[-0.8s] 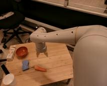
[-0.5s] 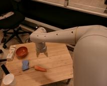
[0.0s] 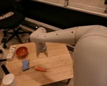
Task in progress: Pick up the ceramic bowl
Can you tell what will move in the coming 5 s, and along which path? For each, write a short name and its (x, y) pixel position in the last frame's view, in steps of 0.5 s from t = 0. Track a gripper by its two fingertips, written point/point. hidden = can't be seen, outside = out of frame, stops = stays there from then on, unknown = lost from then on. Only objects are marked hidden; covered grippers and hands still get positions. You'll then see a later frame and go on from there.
robot's right gripper: (38, 56)/(48, 55) (38, 56)/(48, 55) (38, 56)/(48, 55) (37, 56)/(48, 55) (31, 51)/(41, 50) (21, 50)/(32, 47) (19, 50)/(29, 47) (18, 51)/(27, 48) (18, 53)/(26, 49) (20, 50)/(28, 47) (20, 50)/(28, 46)

